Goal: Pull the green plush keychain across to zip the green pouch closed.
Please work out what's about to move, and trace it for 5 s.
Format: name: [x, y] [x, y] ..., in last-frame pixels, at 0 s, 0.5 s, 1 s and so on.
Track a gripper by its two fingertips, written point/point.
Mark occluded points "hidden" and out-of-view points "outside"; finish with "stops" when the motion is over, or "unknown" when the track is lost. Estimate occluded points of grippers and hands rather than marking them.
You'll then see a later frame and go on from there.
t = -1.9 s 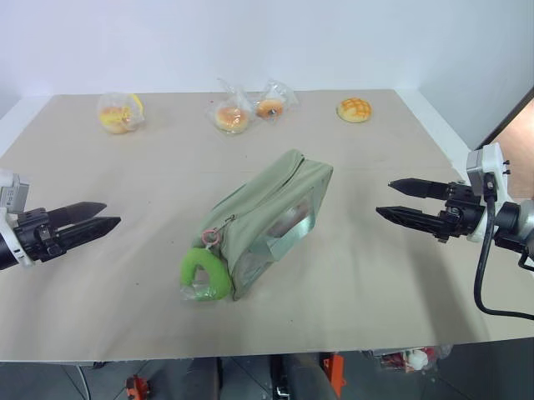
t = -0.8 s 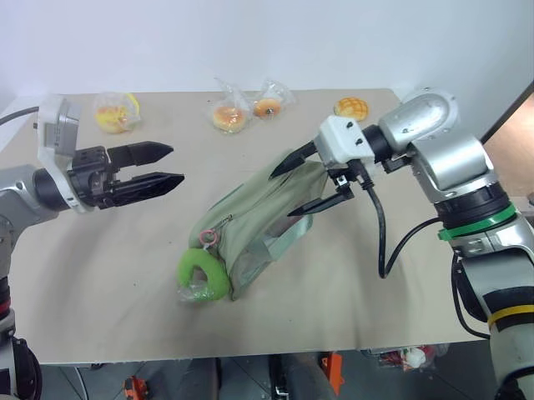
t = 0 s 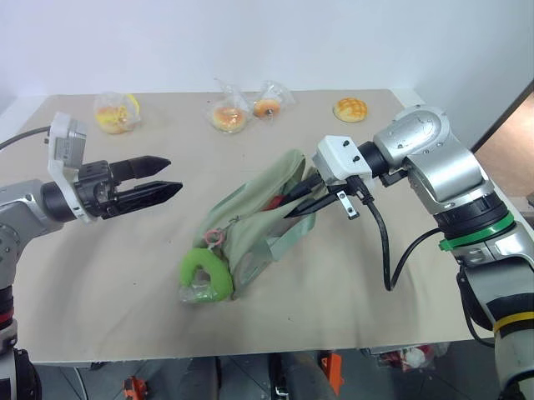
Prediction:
green pouch with clear window: [259, 219] [253, 219] [252, 200] [238, 185] [210, 191] [218, 188] [226, 191] [220, 208] [217, 212] stops
green plush ring keychain: [206, 274] [199, 267] [196, 203] [168, 162] [125, 163] [126, 160] [139, 162] [134, 194] [131, 203] stops
left gripper: [171, 162]/[183, 185] [198, 168]/[204, 202] [172, 150]/[182, 180] [152, 140]/[163, 169] [111, 138]/[126, 163] [85, 130]/[101, 151] [85, 130]/[100, 149] [88, 136]/[104, 154] [86, 162]/[101, 174] [90, 186]/[104, 198] [103, 189]/[115, 207]
right gripper: [278, 205]/[284, 217] [279, 204]/[279, 215] [278, 173]/[276, 180] [249, 159]/[246, 165] [221, 173]/[219, 178] [231, 164]/[228, 169] [234, 165]/[231, 175] [221, 181]/[219, 199] [249, 147]/[261, 186] [295, 169]/[296, 205] [288, 202]/[285, 240]

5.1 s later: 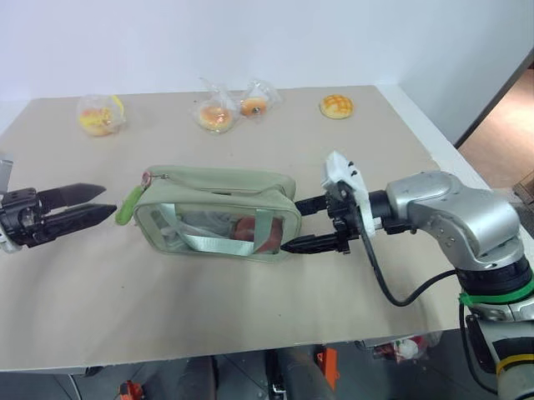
green plush ring keychain: [129, 205] [128, 207] [128, 207] [127, 206] [126, 205] [129, 195] [142, 179] [166, 198] [190, 217] [195, 221] [195, 221]
left gripper: [106, 188]/[118, 208] [134, 165]/[142, 194] [127, 179]/[136, 201] [105, 210]/[114, 223] [115, 214]/[121, 223] [125, 210]/[128, 214] [132, 166]/[136, 171] [147, 148]/[153, 158] [162, 130]/[169, 145] [129, 198]/[136, 211] [133, 205]/[139, 217]
right gripper: [284, 208]/[280, 247] [281, 211]/[277, 244] [283, 213]/[280, 227] [283, 214]/[280, 223] [282, 213]/[279, 221] stops

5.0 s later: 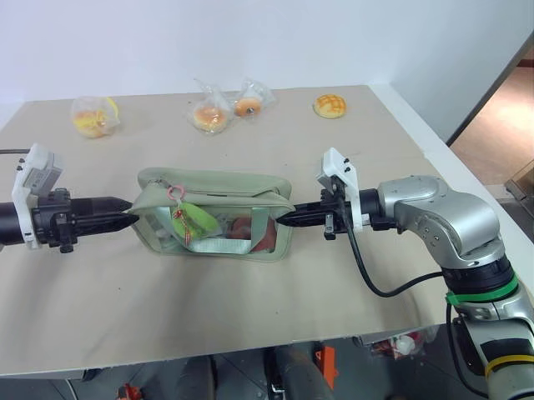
green pouch with clear window: [212, 213] [214, 213] [218, 216] [223, 217] [226, 217] [229, 215] [230, 214] [229, 214] [229, 212] [233, 215] [242, 215]
green plush ring keychain: [195, 221] [195, 217] [198, 218] [203, 219] [206, 218] [209, 215] [214, 213] [215, 212] [219, 212] [233, 173] [269, 174]
left gripper: [133, 205]/[139, 217] [139, 209]/[141, 212] [144, 210]/[147, 212] [153, 210]/[155, 212] [159, 207]/[161, 210] [165, 203]/[168, 206] [170, 202]/[173, 204] [171, 202]/[174, 205] [172, 203]/[174, 206] [174, 203]/[177, 206] [180, 203]/[183, 206]
right gripper: [279, 212]/[276, 220] [279, 212]/[275, 219] [290, 176]/[288, 205] [244, 183]/[234, 207] [234, 195]/[222, 220] [235, 186]/[224, 207] [222, 205]/[206, 222] [219, 209]/[204, 227] [214, 208]/[209, 213] [229, 162]/[227, 166] [265, 163]/[263, 167]

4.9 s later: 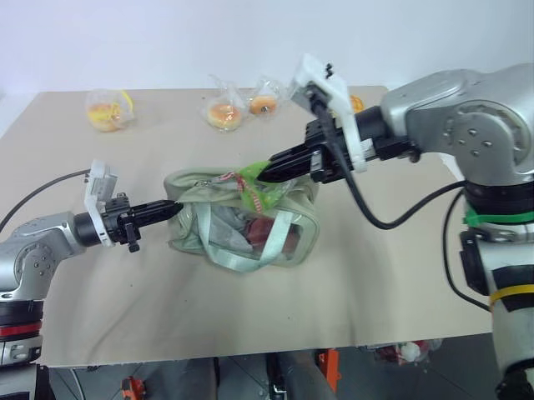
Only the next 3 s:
green pouch with clear window: [242, 217] [242, 210] [234, 215] [236, 210] [236, 209] [234, 211] [228, 211]
green plush ring keychain: [263, 185] [291, 132] [362, 186] [347, 209] [328, 228] [322, 240] [323, 242]
left gripper: [181, 204]/[184, 207] [177, 201]/[179, 203] [169, 209]/[171, 212] [163, 199]/[165, 202] [160, 195]/[162, 198] [158, 198]/[161, 201] [148, 198]/[154, 205]
right gripper: [259, 173]/[257, 178] [287, 120]/[285, 124] [375, 173]/[373, 182] [358, 204]/[357, 211] [332, 226]/[332, 232] [328, 236]/[328, 242] [337, 227]/[337, 245]

